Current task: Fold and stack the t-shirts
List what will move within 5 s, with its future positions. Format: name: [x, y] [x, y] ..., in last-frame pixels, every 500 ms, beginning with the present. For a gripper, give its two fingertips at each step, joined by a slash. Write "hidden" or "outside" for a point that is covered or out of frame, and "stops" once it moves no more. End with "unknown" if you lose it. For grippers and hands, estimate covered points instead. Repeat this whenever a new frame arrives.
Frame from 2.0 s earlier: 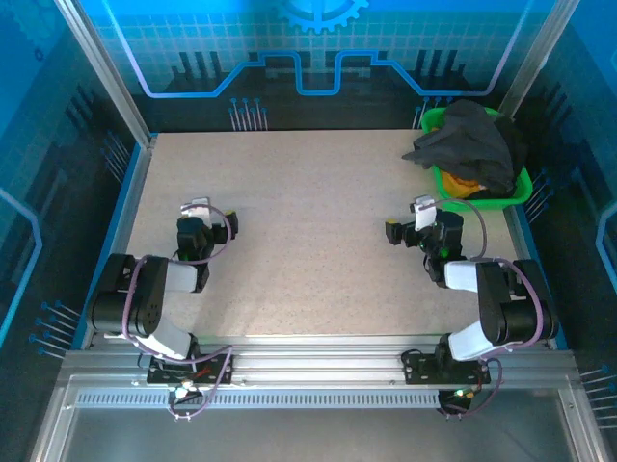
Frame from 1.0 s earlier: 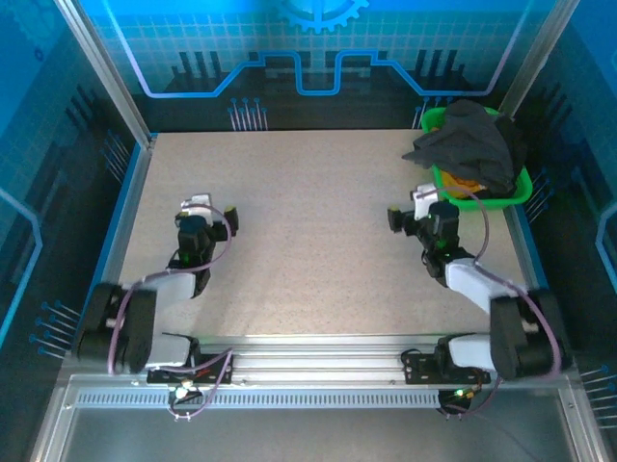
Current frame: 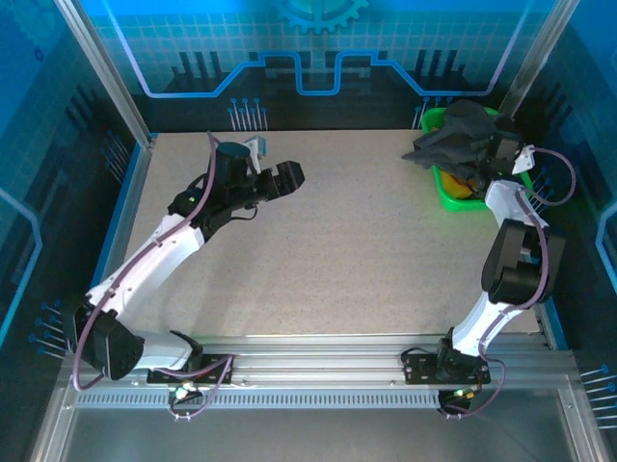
dark gray t-shirt: [463, 146] [463, 146] [460, 149] [450, 142] [455, 146] [463, 153] [445, 135] [304, 206] [288, 236] [287, 236] [288, 220]
orange t-shirt: [461, 170] [461, 170] [461, 170] [459, 163] [462, 167] [467, 175] [470, 180] stops
robot's left gripper: [275, 183]/[301, 173] [270, 187]/[295, 177] [269, 188]/[295, 178] [273, 190]/[298, 181] [273, 191]/[298, 181] [274, 195]/[298, 184] [271, 196]/[295, 185] [222, 191]/[248, 174] [228, 244]/[249, 224] [273, 262]/[294, 249] [288, 251]/[288, 251]
robot's right gripper: [483, 144]/[492, 176] [478, 154]/[479, 162] [472, 145]/[472, 146] [444, 117]/[445, 118] [480, 107]/[481, 108] [481, 144]/[482, 145] [437, 92]/[439, 93] [268, 176]/[291, 173] [331, 182]/[352, 186] [343, 218]/[362, 224] [352, 222]/[352, 222]

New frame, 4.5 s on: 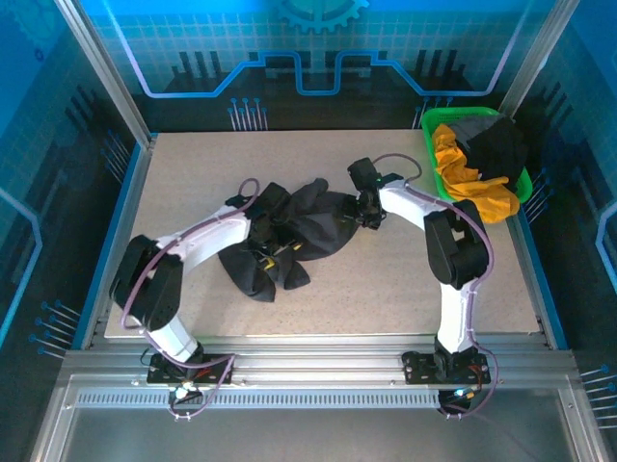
dark gray t-shirt: [287, 236] [288, 220] [289, 203] [289, 185] [294, 150] [295, 156] [296, 192] [297, 206] [299, 205] [302, 203] [305, 201]
robot's left gripper: [273, 262]/[293, 249] [288, 252]/[288, 252] [262, 151]/[262, 150] [230, 123]/[230, 123] [161, 78]/[161, 77] [192, 23]/[192, 23] [227, 144]/[237, 127] [210, 277]/[217, 264] [225, 285]/[231, 276] [226, 256]/[227, 256] [235, 273]/[250, 256]
robot's right gripper: [343, 218]/[363, 224] [352, 223]/[352, 223] [375, 149]/[375, 150] [394, 120]/[394, 120] [443, 94]/[443, 94] [420, 60]/[420, 60] [384, 131]/[398, 141] [395, 234]/[408, 243] [400, 265]/[412, 274] [413, 242]/[413, 242] [430, 231]/[431, 231]

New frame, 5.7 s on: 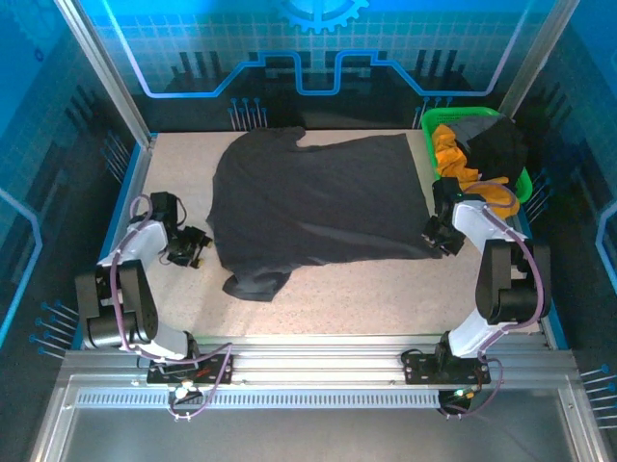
dark gray t-shirt: [309, 206] [309, 206] [309, 206] [304, 208] [297, 210] [297, 210] [296, 207] [294, 202] [297, 162] [295, 161] [287, 188]
robot's left gripper: [203, 259]/[209, 248] [220, 267]/[226, 258] [214, 262]/[223, 253] [217, 258]/[217, 258] [191, 240]/[191, 239] [194, 241]/[194, 240] [194, 241]/[194, 241] [193, 224]/[193, 224] [170, 135]/[170, 134] [109, 80]/[109, 80] [146, 63]/[146, 62]
robot's right gripper: [435, 246]/[441, 249] [433, 238]/[443, 245] [431, 239]/[441, 246] [434, 244]/[445, 253] [419, 259]/[429, 269] [408, 273]/[417, 283] [406, 266]/[409, 270] [411, 218]/[411, 218] [427, 144]/[427, 145] [487, 111]/[487, 111] [441, 70]/[441, 71]

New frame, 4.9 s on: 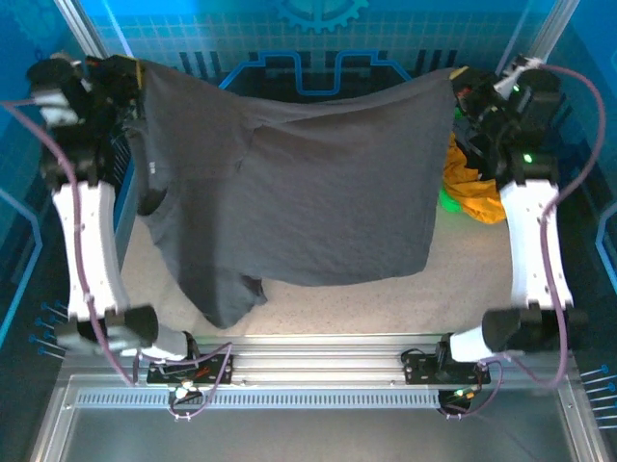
dark gray t-shirt: [286, 187] [291, 192] [296, 197] [299, 201] [299, 202] [299, 204] [300, 209] stops
robot's left gripper: [133, 61]/[133, 61] [120, 8]/[119, 8] [176, 185]/[175, 167] [218, 252]/[223, 241] [223, 270]/[228, 262] [223, 280]/[227, 275] [214, 286]/[216, 282] [225, 304]/[233, 293] [243, 318]/[252, 307] [249, 317]/[254, 311] [244, 316]/[244, 316]
robot's right gripper: [456, 75]/[456, 75] [458, 24]/[458, 24] [451, 167]/[456, 178] [414, 223]/[424, 231] [399, 236]/[407, 241] [400, 237]/[408, 242] [403, 257]/[412, 261] [408, 248]/[421, 255] [415, 269]/[428, 278] stops

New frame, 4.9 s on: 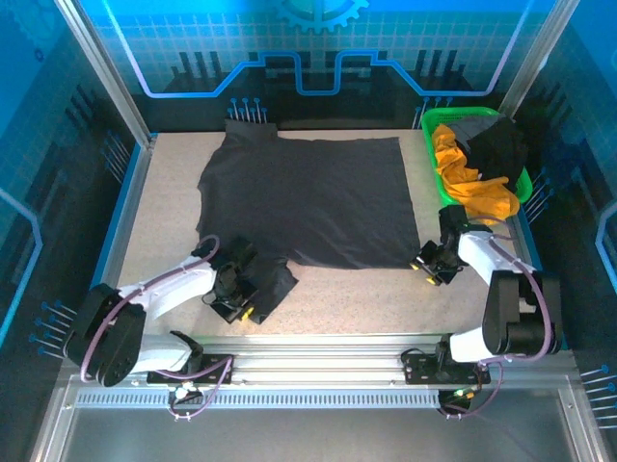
dark gray t-shirt: [301, 212] [300, 213] [299, 214] [301, 211] [303, 208] [305, 205] [305, 203] stops
robot's left gripper: [246, 315]/[246, 314] [238, 318]/[238, 318] [230, 320]/[230, 320] [217, 329]/[218, 329] [226, 274]/[226, 274] [224, 212]/[225, 211] [219, 197]/[219, 196] [217, 187]/[224, 180] [196, 260]/[208, 245] [200, 264]/[207, 251] [201, 248]/[202, 247]
robot's right gripper: [417, 268]/[427, 277] [416, 263]/[424, 271] [419, 267]/[424, 271] [427, 280]/[427, 280] [427, 263]/[427, 263] [423, 228]/[423, 228] [419, 217]/[419, 217] [412, 202]/[417, 206] [408, 236]/[424, 248] [407, 240]/[420, 252] [415, 245]/[416, 247]

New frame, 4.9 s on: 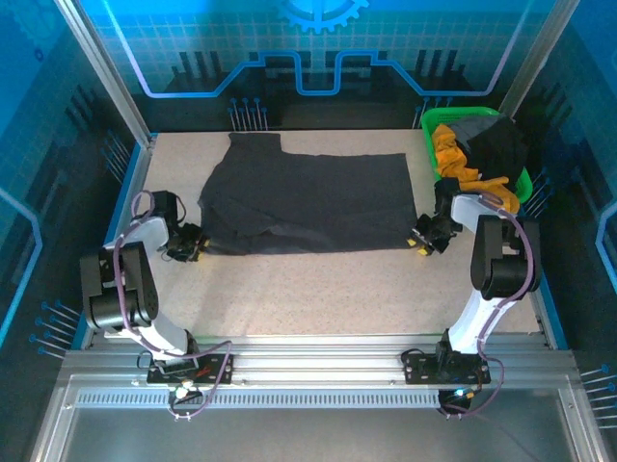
dark gray t-shirt: [305, 200] [305, 197] [304, 222] [304, 235] [304, 238] [304, 238] [304, 238] [300, 239] [291, 242] [284, 245] [279, 246]
robot's left gripper: [201, 252]/[205, 246] [192, 244]/[192, 243] [184, 273]/[184, 273] [175, 291]/[185, 278] [225, 280]/[233, 263] [242, 256]/[242, 256] [279, 235]/[279, 235] [256, 228]/[268, 223] [215, 281]/[219, 276] [190, 292]/[193, 286] [199, 189]/[208, 177]
robot's right gripper: [412, 244]/[417, 249] [421, 237]/[421, 237] [425, 269]/[425, 269] [425, 276]/[436, 285] [370, 243]/[386, 252] [367, 239]/[381, 247] [371, 237]/[385, 246] [380, 247]/[392, 255] [387, 271]/[398, 276] [368, 280]/[380, 284] [358, 207]/[374, 213]

